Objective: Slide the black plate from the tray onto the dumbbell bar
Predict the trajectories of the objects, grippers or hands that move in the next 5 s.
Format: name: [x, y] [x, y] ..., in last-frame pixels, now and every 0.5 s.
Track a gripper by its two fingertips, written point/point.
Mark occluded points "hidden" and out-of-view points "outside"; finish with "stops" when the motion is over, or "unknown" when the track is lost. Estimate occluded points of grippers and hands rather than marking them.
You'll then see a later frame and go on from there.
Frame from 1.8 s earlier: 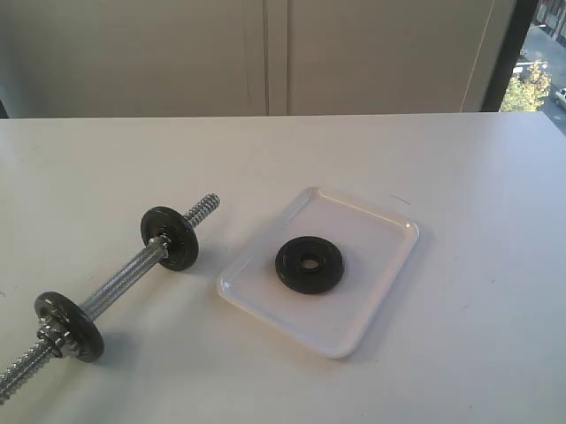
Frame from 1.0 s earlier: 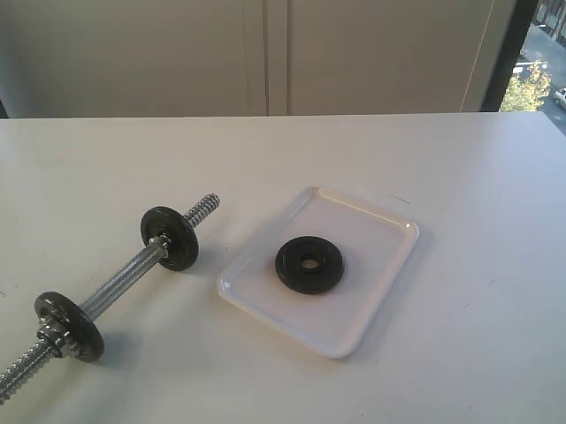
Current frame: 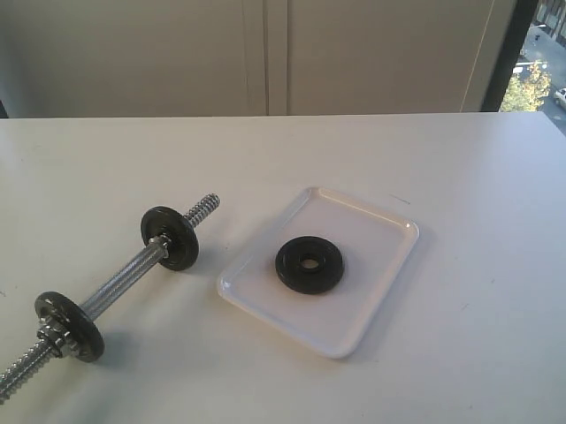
robot's left gripper: outside outside [60, 153]/[64, 154] [117, 222]/[120, 223] [113, 230]/[149, 250] [135, 249]/[167, 268] [137, 261]/[168, 281] [145, 261]/[165, 274] [146, 261]/[164, 275] [146, 262]/[165, 276] [146, 272]/[168, 289]

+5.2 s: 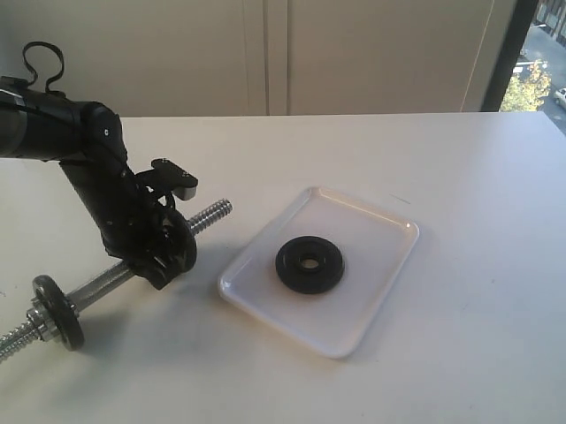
black weight plate: [310, 264] [310, 264] [310, 264] [310, 264] [310, 264] [310, 264] [310, 264] [310, 264] [319, 258] [324, 235] [303, 201]
robot's left gripper: [147, 271]/[169, 288] [148, 267]/[165, 280] [146, 266]/[163, 280] [140, 261]/[157, 275] [145, 256]/[161, 271] [153, 258]/[168, 273] [153, 258]/[168, 273] [153, 258]/[168, 273] [153, 258]/[168, 273] [153, 259]/[168, 274] [154, 262]/[166, 278]
robot's right gripper: outside outside outside [479, 262]/[479, 262] [366, 211]/[397, 198] [298, 245]/[340, 212] [284, 267]/[323, 215] [281, 281]/[322, 234] [291, 288]/[333, 247] [296, 223]/[344, 202] [280, 168]/[309, 182]

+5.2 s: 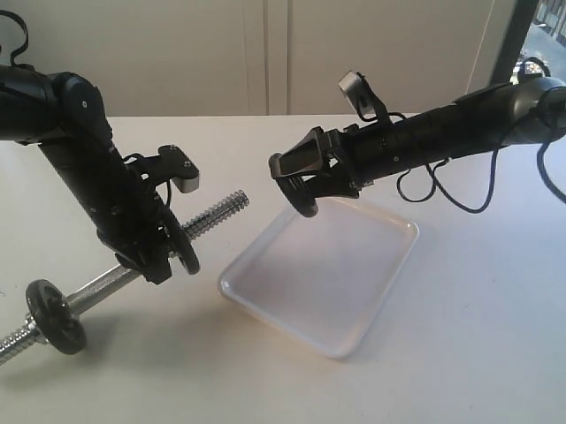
black weight plate: [294, 187] [277, 185] [273, 194] [264, 193] [254, 190] [246, 177] [246, 173] [254, 184] [245, 187] [239, 186] [236, 187]
robot's left gripper: [155, 263]/[167, 279] [162, 265]/[173, 282] [162, 266]/[173, 283] [162, 267]/[173, 284] [162, 267]/[173, 284] [162, 267]/[172, 284] [164, 260]/[177, 276] stops
robot's right gripper: [271, 172]/[299, 190] [252, 168]/[281, 190] [251, 178]/[281, 201] [236, 176]/[266, 203] [228, 170]/[258, 199] [222, 168]/[253, 197] [224, 150]/[251, 182] [235, 161]/[261, 191] [225, 166]/[254, 195] [211, 167]/[243, 197] [209, 166]/[243, 200]

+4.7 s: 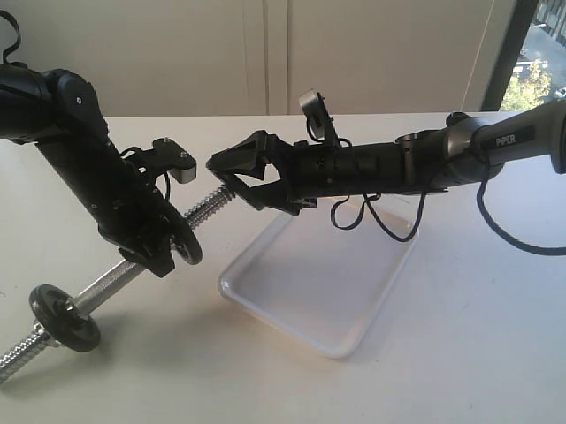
dumbbell bar with weights: [121, 276] [122, 276] [124, 273] [132, 264] [138, 259] [139, 259] [139, 259] [139, 259] [137, 261] [135, 263] [133, 270]
black weight plate: [235, 185] [237, 188] [235, 184] [221, 189] [212, 194] [209, 197] [206, 199] [204, 202] [201, 207] [200, 214] [201, 229]
robot's left gripper: [160, 258]/[174, 272] [161, 257]/[176, 271] [163, 255]/[178, 269] [164, 250]/[179, 264] [175, 237]/[190, 251] [175, 236]/[190, 250] [174, 236]/[190, 250] [174, 237]/[189, 251] [174, 237]/[190, 251] [169, 241]/[183, 255] [172, 258]/[187, 272]
robot's right gripper: [208, 166]/[241, 197] [210, 166]/[244, 202] [208, 160]/[242, 195] [207, 157]/[241, 192] [188, 168]/[222, 203] [173, 175]/[210, 210] [172, 176]/[210, 210] [172, 176]/[210, 211] [173, 177]/[215, 212] [229, 158]/[265, 194] [252, 153]/[285, 190]

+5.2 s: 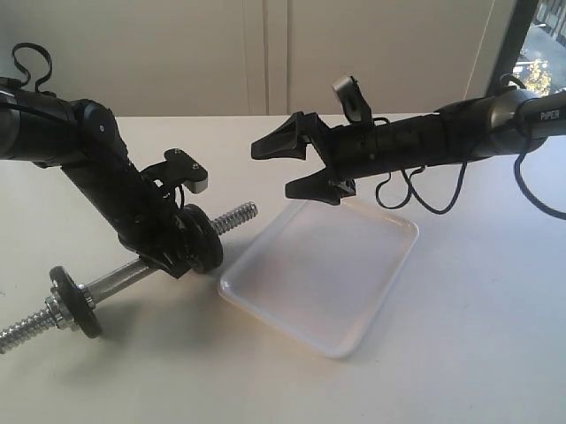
robot's left gripper: [172, 258]/[187, 272] [172, 258]/[187, 272] [172, 259]/[187, 273] [172, 260]/[187, 273] [176, 236]/[200, 256] [177, 236]/[200, 255] [177, 237]/[200, 256] [171, 239]/[194, 260] [162, 216]/[185, 238] [98, 161]/[101, 162] outside
robot's right gripper: [252, 154]/[285, 191] [263, 180]/[264, 180] [279, 173]/[279, 173] [319, 150]/[319, 150] [333, 126]/[333, 126] [333, 126]/[334, 126] [335, 129]/[335, 129] [336, 130]/[337, 130] [337, 132]/[337, 132] [356, 122]/[357, 122] [533, 18]/[534, 18]

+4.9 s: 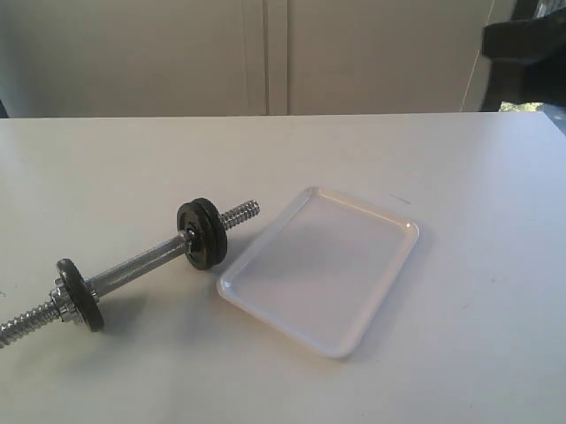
robot's right gripper: [489, 36]/[490, 36] outside outside outside outside outside outside outside outside outside outside

